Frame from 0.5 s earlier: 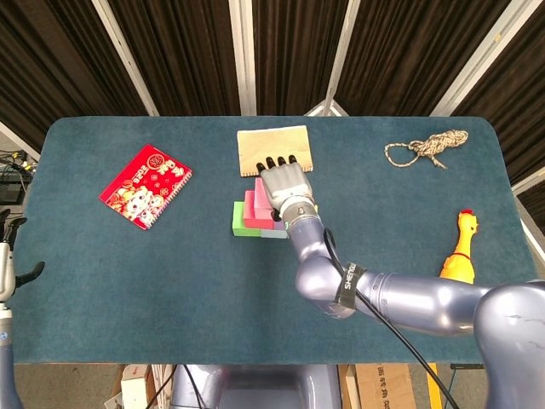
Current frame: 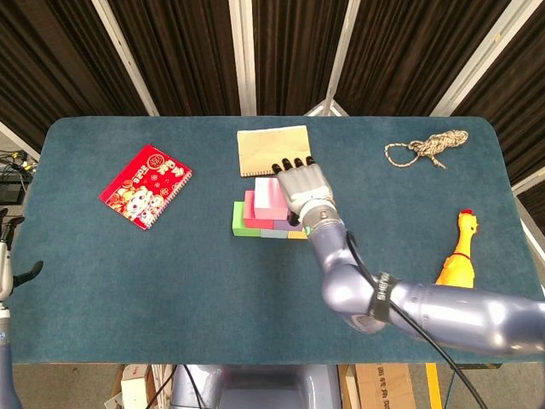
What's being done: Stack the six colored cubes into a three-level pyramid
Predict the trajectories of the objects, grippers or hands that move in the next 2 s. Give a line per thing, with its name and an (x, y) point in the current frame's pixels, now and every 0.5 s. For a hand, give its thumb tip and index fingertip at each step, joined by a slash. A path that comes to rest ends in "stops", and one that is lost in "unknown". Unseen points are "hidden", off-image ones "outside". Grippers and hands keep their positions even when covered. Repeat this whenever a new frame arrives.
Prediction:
left robot hand: (41, 262)/(23, 219) (43, 262)/(25, 217) (44, 258)/(26, 214) (44, 267)/(28, 221) (48, 273)/(34, 227)
right robot hand: (293, 222)/(275, 166) (371, 206)/(364, 144) (439, 236)/(444, 175) (457, 279)/(470, 226) (457, 291)/(472, 240)

